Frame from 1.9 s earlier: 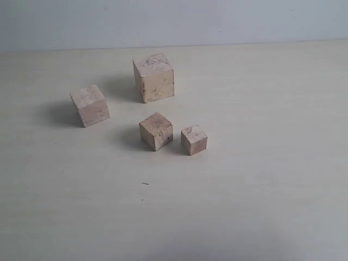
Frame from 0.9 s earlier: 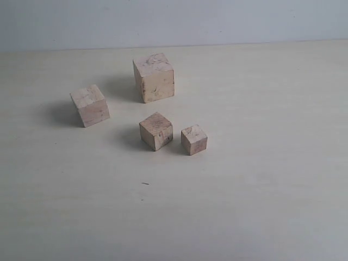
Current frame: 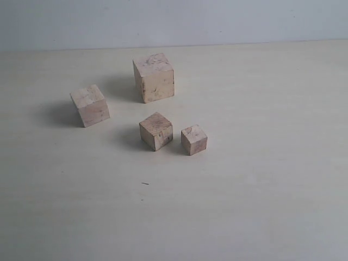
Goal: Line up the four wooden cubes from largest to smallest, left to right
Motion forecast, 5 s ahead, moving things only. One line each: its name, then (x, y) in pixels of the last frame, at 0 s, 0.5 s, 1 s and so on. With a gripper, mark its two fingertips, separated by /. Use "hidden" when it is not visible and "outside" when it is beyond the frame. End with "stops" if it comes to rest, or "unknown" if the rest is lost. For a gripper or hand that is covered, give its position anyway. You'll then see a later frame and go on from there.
largest wooden cube: (154, 78) (154, 78) (154, 78) (154, 78) (154, 78) (154, 78) (154, 78) (143, 77) (114, 76) (84, 119) (78, 146)
robot's right gripper: outside (232, 41)/(233, 42) (235, 53)/(235, 54) (188, 53)/(188, 53) (144, 76)/(182, 63) (131, 59)/(172, 46) (126, 66)/(165, 52) (136, 76)/(173, 64) (119, 61)/(148, 44) (68, 126)/(75, 93) (68, 154)/(75, 123)

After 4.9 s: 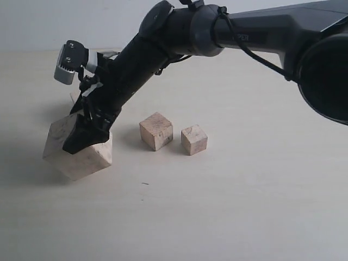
largest wooden cube: (78, 146) (79, 148) (84, 142) stops
second-largest wooden cube: (90, 105) (90, 105) (90, 105) (90, 105) (90, 105) (90, 105) (90, 105) (90, 105) (95, 73) (127, 51) (140, 129)
robot's right gripper: (66, 151)/(73, 119) (75, 154)/(83, 123) (86, 151)/(93, 119) (73, 130)/(84, 95) (56, 48)/(93, 35) (63, 71)/(99, 60) (65, 95)/(99, 81) (73, 105)/(101, 94) (73, 71)/(101, 56) (110, 47)/(133, 30) (131, 132)/(139, 109)

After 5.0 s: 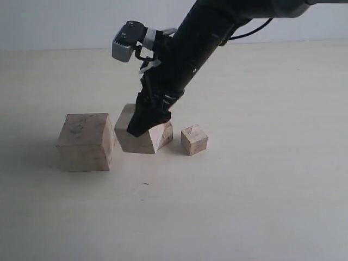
second-largest wooden cube: (140, 129) (146, 143) (171, 147) (182, 147) (182, 147) (182, 147) (173, 147) (162, 146) (139, 144) (132, 143) (127, 144)
small dark-grained wooden cube: (156, 131) (165, 127) (175, 123) (178, 122) (178, 122) (178, 122) (178, 122) (178, 122) hidden (178, 122) (178, 122)
smallest wooden cube: (194, 140) (194, 140) (200, 136) (204, 133) (204, 133) hidden hidden (204, 133) stops
robot's right gripper: (131, 132)/(139, 109) (124, 137)/(132, 112) (134, 143)/(134, 143) (147, 104)/(147, 102) (201, 137)/(201, 137) (202, 159)/(207, 144) (194, 171)/(203, 154) (171, 165)/(182, 150) (151, 171)/(162, 154) (140, 157)/(152, 140) (135, 157)/(148, 142)

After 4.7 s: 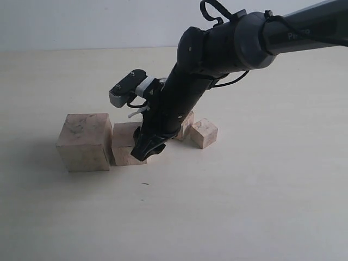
small dark-grained wooden cube: (178, 122) (178, 122) (178, 122) (178, 122) (178, 122) (178, 122) (181, 120) (180, 122) (168, 135) (157, 145) (154, 146)
robot's right gripper: (138, 159)/(150, 142) (134, 157)/(147, 141) (130, 158)/(143, 143) (148, 123)/(163, 107) (170, 118)/(184, 99) (167, 129)/(184, 103) (178, 129)/(193, 109) (180, 134)/(192, 112) (162, 157)/(167, 133) (163, 162)/(165, 139) (162, 163)/(163, 139)

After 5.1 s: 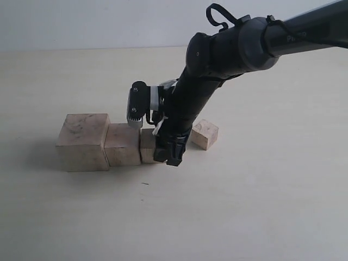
smallest wooden cube: (205, 134) (205, 134) (205, 134) (205, 134) (205, 134) (202, 136) (194, 139) (187, 142) (181, 142) (179, 141) (175, 142)
robot's right gripper: (159, 163)/(159, 140) (156, 162)/(156, 139) (155, 163)/(157, 139) (159, 148)/(168, 113) (191, 134)/(209, 108) (197, 137)/(217, 114) (201, 154)/(217, 134) (197, 157)/(205, 140) (191, 158)/(192, 139) (190, 155)/(187, 136) (185, 155)/(182, 136)

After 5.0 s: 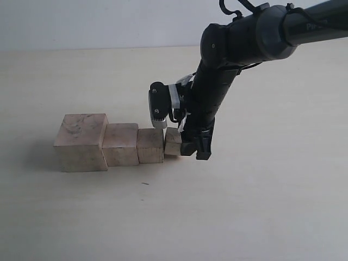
robot's right gripper: (185, 155)/(182, 136) (185, 160)/(182, 141) (181, 163)/(181, 137) (191, 146)/(197, 119) (195, 152)/(200, 129) (187, 149)/(195, 127) (197, 149)/(204, 126) (217, 125)/(218, 123) (201, 81)/(201, 80) (223, 6)/(223, 6) outside

